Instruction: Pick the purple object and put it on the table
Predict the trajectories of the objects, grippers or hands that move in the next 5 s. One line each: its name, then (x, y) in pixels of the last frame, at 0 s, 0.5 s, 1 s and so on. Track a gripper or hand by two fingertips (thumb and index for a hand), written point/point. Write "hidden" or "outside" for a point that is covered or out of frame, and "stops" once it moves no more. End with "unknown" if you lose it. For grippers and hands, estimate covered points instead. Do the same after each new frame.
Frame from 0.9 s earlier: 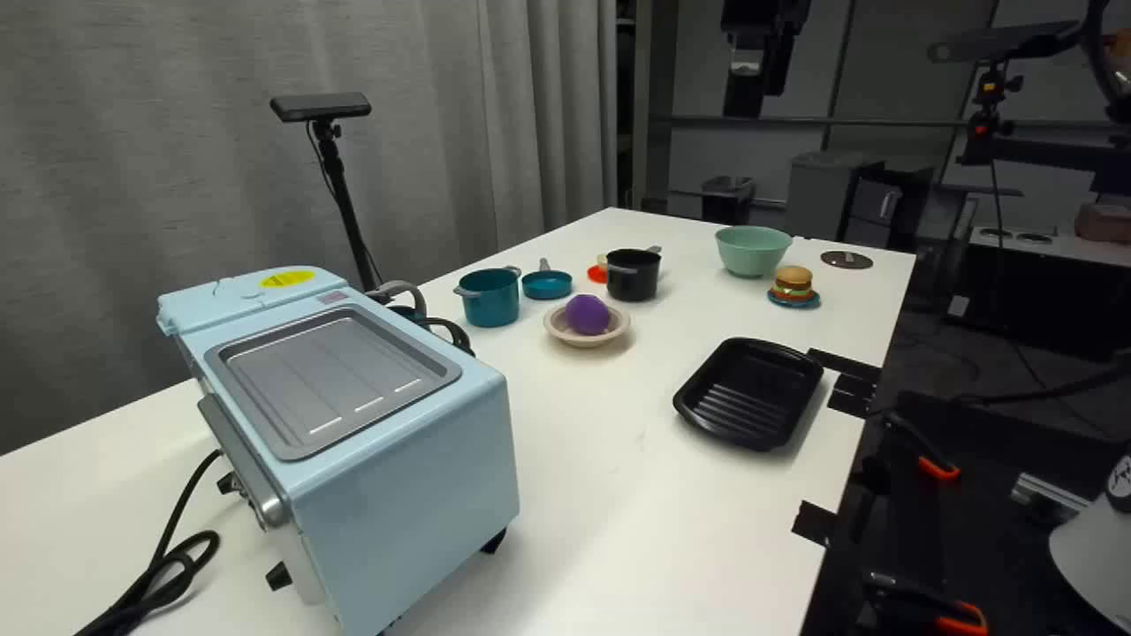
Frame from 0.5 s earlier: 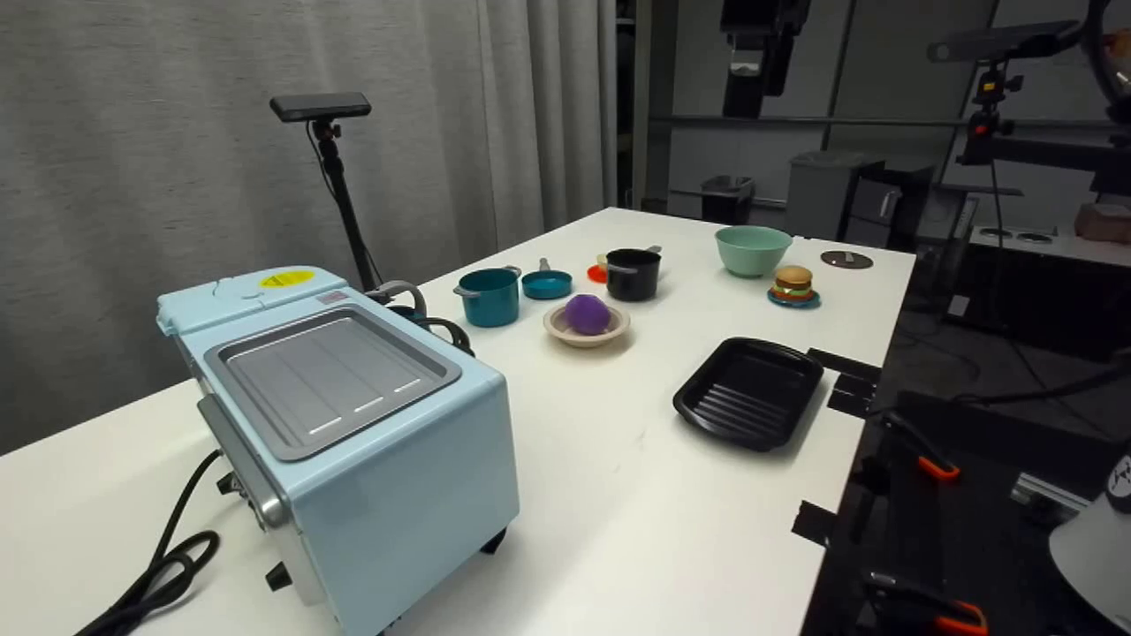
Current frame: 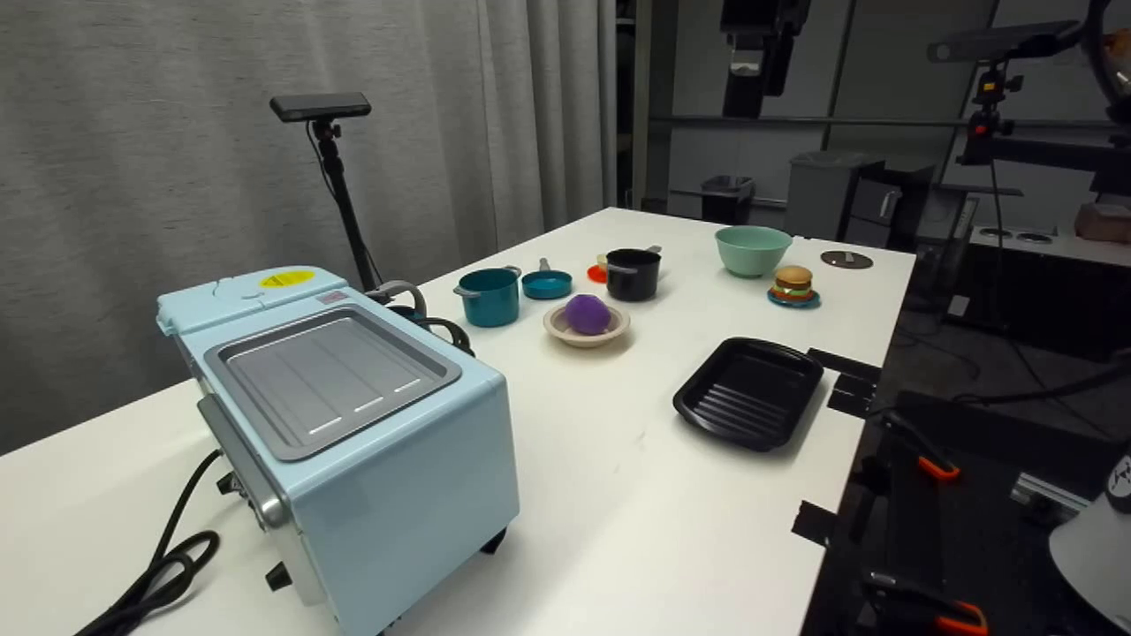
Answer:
human hand: outside outside outside outside outside outside outside (1108, 240)/(1083, 252) (1085, 250)/(1061, 263) (1079, 245)/(1059, 260) outside
gripper: (765, 91)/(740, 113) (765, 91)/(740, 113) (761, 99)/(735, 121) (713, 131)/(676, 147) (650, 163)/(608, 175) (606, 197)/(562, 207) (600, 257)/(559, 270) (610, 296)/(572, 313) (622, 301)/(586, 318) (609, 308)/(582, 320) (588, 303)/(579, 307)

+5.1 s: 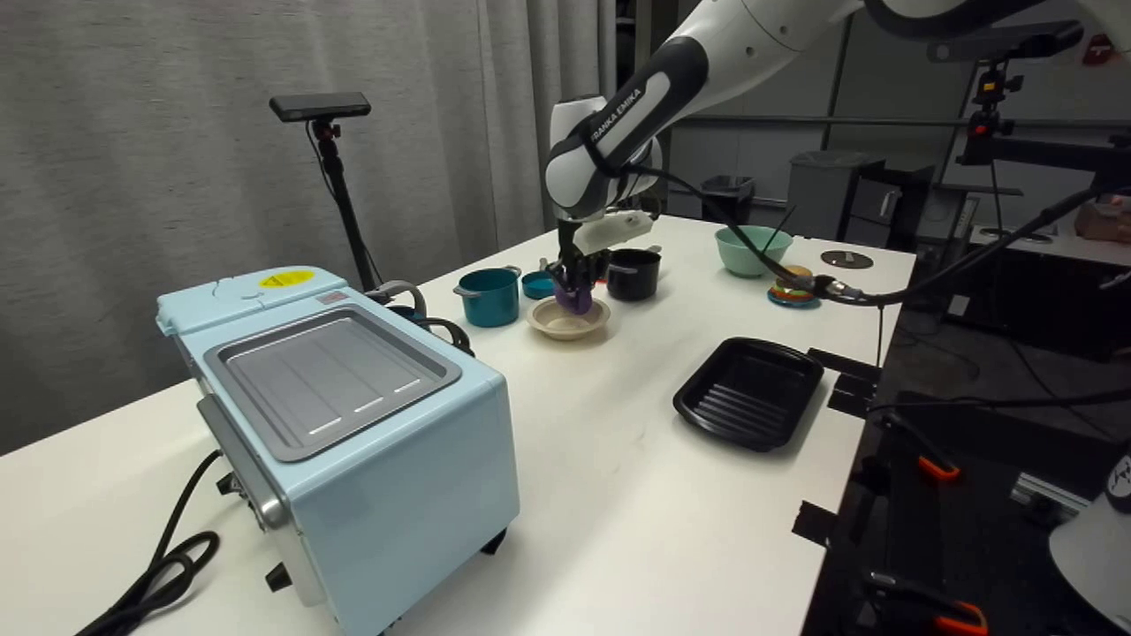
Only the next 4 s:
purple plush toy: (574, 293) (579, 250) (641, 251) (690, 276) (698, 297) (703, 315) (695, 317) (686, 320) (680, 322)
gripper: (586, 300)/(577, 304) (589, 258)/(582, 260) (658, 250)/(651, 251) (710, 286)/(702, 289) (715, 318)/(708, 321) (722, 316)/(704, 322) (728, 273)/(686, 282) (724, 236)/(681, 242) (726, 234)/(683, 240)

